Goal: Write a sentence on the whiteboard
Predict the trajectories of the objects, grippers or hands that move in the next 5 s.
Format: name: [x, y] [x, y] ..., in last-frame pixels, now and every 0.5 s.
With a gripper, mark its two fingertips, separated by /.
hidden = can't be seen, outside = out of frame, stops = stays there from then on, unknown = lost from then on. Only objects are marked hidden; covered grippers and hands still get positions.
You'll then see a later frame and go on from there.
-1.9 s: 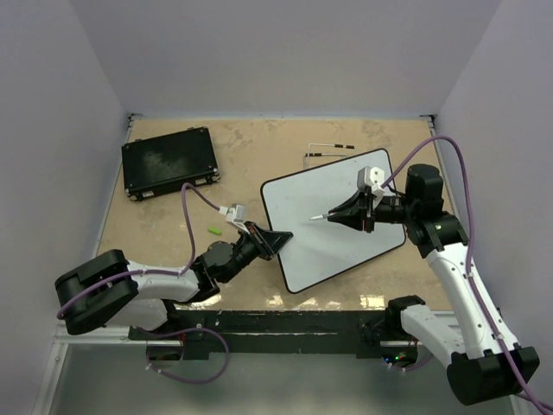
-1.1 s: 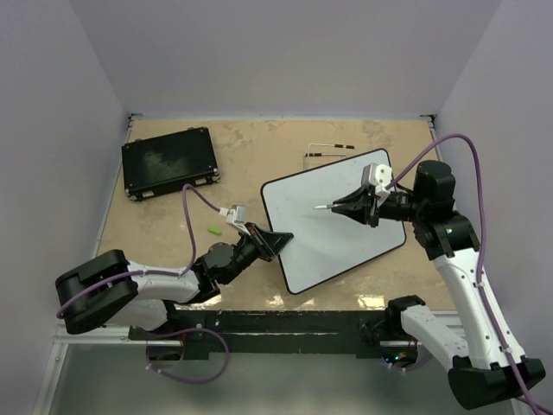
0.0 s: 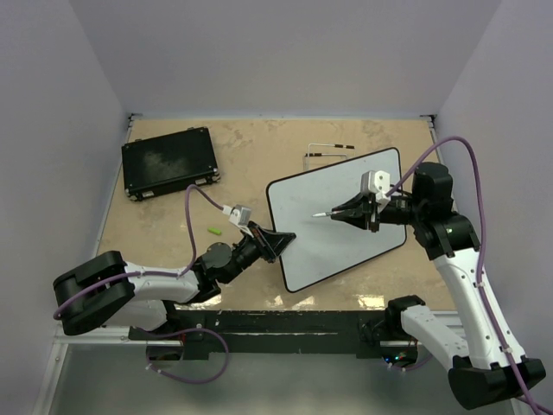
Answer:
robot's left gripper: [293, 232]/[294, 232] [295, 232]/[296, 232] [297, 232]/[298, 232] [301, 232]/[301, 233] stops

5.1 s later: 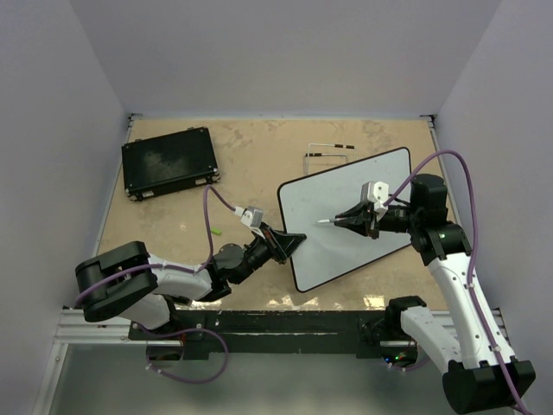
white marker with green ink: [336, 220] [336, 220] [336, 217] [336, 212] [333, 206] [328, 201] [326, 203] [324, 203] [324, 204] [323, 205] [322, 198]
robot's right gripper: [335, 220]/[336, 217] [335, 220]/[336, 217] [335, 220]/[336, 217] [335, 215]/[336, 212] [330, 206]/[330, 202] [326, 201]/[327, 197] [325, 203]/[326, 199] [324, 203]/[324, 199] [323, 204]/[324, 200] [322, 206]/[323, 202] [321, 197]/[322, 194]

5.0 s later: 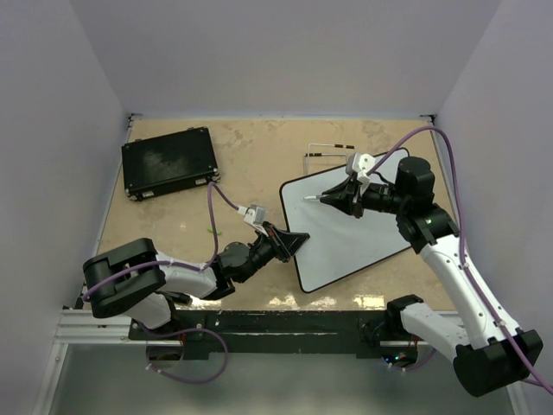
white marker with green ink: [322, 197] [325, 195] [322, 196] [321, 198] [322, 203] [325, 209] [321, 214] [327, 205] [328, 204] stops
robot's right gripper: [321, 197]/[322, 193] [323, 195]/[324, 192] [321, 195]/[322, 191] [319, 199]/[320, 196] [322, 201]/[323, 198] [324, 210]/[325, 207] [319, 213]/[320, 210] [326, 204]/[327, 200] stops

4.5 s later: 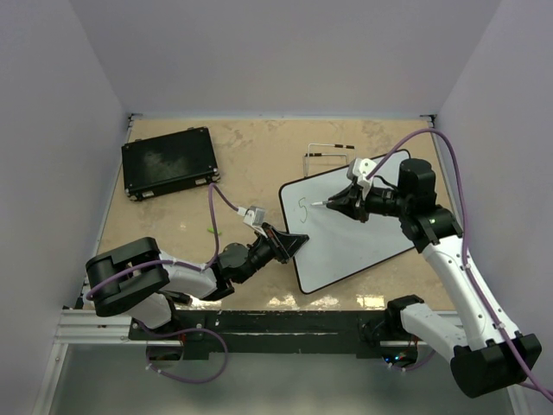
white marker with green ink: [329, 203] [330, 200] [331, 197] [331, 195] [330, 195] [330, 197] [332, 206] [335, 201] [336, 197] [341, 199] [342, 202]
robot's right gripper: [328, 202]/[329, 199] [326, 202]/[327, 198] [328, 200]/[329, 197] [330, 196]/[332, 193] [329, 195]/[330, 192] [329, 196]/[330, 193] [331, 207]/[332, 204] [334, 199]/[336, 196] [336, 197]/[337, 194] [340, 199]/[341, 196] [342, 201]/[343, 198]

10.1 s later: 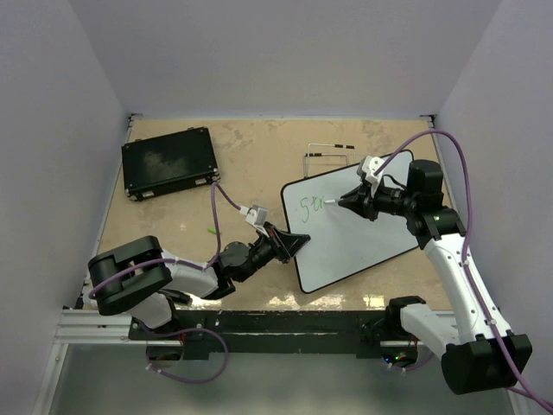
white marker with green ink: [341, 201] [343, 202] [345, 203] [344, 201] [345, 197] [350, 194] [350, 194] [349, 195] [350, 194] [352, 196] [356, 197]
robot's right gripper: [340, 200]/[341, 197] [344, 194]/[345, 191] [345, 200]/[347, 197] [342, 205]/[343, 202] [343, 197]/[344, 194] [348, 194]/[349, 191] [348, 193]/[349, 190] [348, 203]/[349, 200] [348, 192]/[350, 189] [350, 196]/[351, 193] [355, 195]/[357, 192]

